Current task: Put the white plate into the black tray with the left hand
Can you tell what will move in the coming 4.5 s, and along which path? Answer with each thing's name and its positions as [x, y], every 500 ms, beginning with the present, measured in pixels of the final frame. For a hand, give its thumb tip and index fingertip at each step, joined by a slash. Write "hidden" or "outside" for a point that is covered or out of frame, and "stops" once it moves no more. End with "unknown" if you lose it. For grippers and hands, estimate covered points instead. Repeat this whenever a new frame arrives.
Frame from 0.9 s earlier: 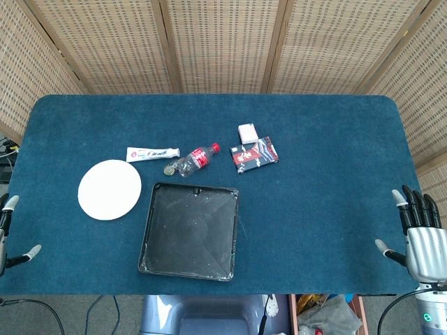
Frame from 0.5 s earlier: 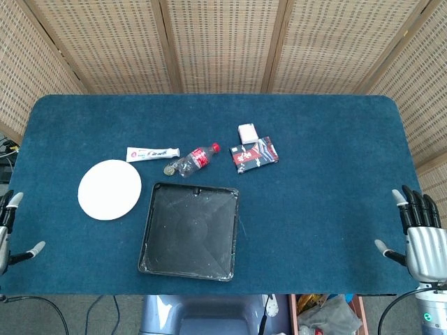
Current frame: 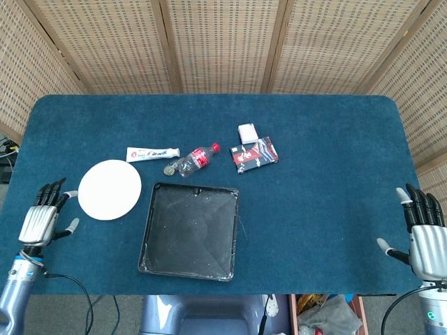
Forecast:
white round plate: [110, 190] [110, 190] [110, 189] [110, 188] [109, 185] [107, 174] [149, 188] [196, 216] [201, 224] [198, 223]
left robot hand: [78, 220]/[77, 193] [96, 224]/[96, 204] [103, 222]/[103, 203] [106, 219]/[106, 203] [104, 213]/[103, 204] [102, 204]/[100, 198] [135, 219]/[135, 213] [174, 243]/[179, 234] [172, 247]/[192, 219] [138, 230]/[156, 187]

